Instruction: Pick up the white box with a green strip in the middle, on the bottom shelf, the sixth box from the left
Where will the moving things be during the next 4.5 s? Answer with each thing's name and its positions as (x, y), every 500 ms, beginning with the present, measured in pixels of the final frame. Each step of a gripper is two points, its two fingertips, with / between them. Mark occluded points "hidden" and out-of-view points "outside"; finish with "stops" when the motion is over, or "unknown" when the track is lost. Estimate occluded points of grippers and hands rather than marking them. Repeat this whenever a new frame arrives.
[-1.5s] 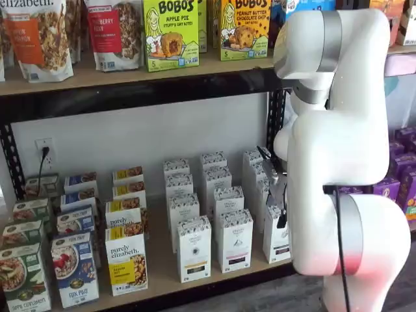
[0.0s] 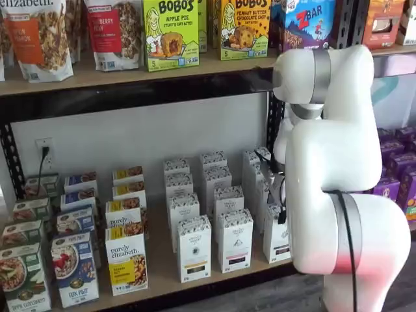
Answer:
white box with green strip: (280, 234) (280, 234) (280, 234) (280, 234) (280, 234) (280, 234) (280, 234) (281, 237) (282, 248) (282, 250)
robot gripper: (281, 224)/(302, 220) (283, 227)/(301, 221) (283, 229)/(300, 222) (283, 229)/(298, 221) (282, 229)/(294, 220) (281, 228)/(291, 219) (281, 227)/(290, 218) (282, 231)/(291, 221) (283, 242)/(292, 232) (285, 244)/(294, 233)

